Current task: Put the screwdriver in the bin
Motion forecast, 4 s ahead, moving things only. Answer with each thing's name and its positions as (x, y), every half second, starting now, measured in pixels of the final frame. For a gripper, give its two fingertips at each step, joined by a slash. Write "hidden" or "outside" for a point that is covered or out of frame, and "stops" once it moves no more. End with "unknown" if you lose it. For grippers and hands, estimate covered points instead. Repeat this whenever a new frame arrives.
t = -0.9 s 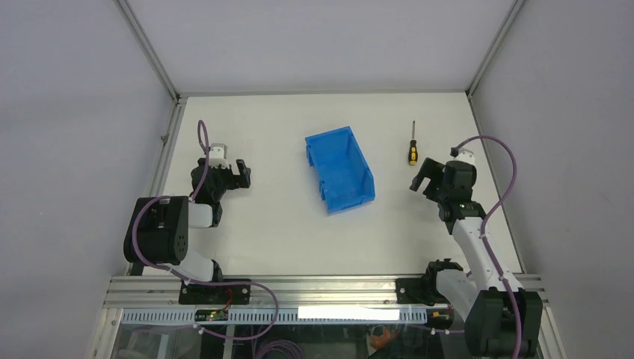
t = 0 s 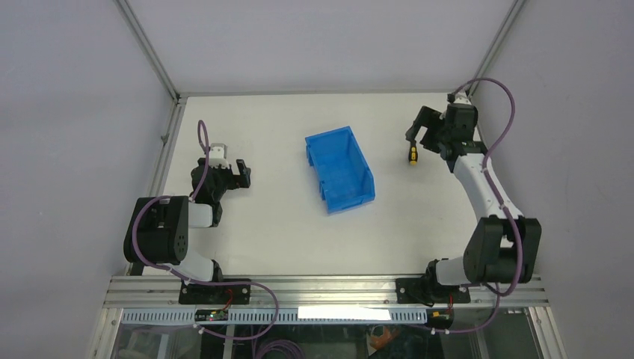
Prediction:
black and yellow screwdriver: (413, 146) (413, 146) (415, 145) (416, 117) (359, 148) (342, 179) stops
robot's right gripper: (408, 133)/(433, 144) (404, 150)/(424, 157) (414, 157)/(419, 159) (413, 134)/(421, 136) (351, 165)/(358, 164) (344, 194)/(351, 192) (342, 196)/(353, 194) (339, 155)/(369, 150) (425, 151)/(457, 160)

